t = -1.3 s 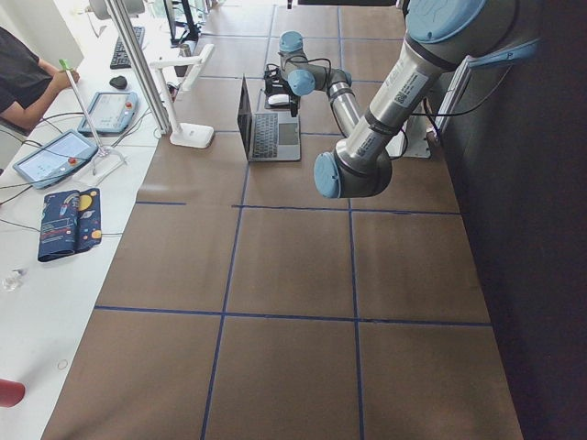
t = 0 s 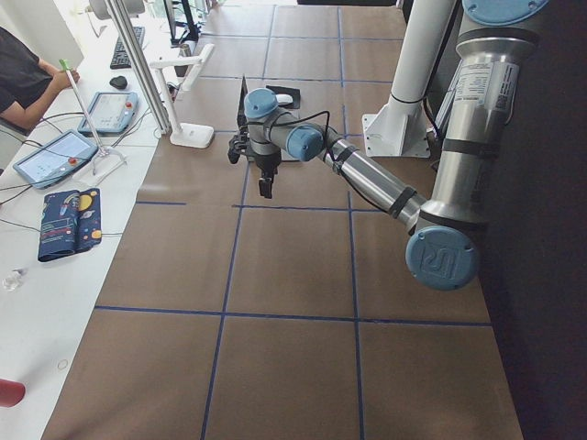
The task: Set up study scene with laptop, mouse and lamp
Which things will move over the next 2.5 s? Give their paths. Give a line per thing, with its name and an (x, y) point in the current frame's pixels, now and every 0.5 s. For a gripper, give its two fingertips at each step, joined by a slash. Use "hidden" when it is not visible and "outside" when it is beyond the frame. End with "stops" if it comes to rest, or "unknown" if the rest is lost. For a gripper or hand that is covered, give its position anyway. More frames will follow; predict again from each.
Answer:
robot's left gripper: (268, 199)/(274, 177) (253, 252)/(261, 226) (252, 310)/(259, 278) (265, 334)/(268, 300) (271, 339)/(274, 304) (272, 339)/(274, 305)

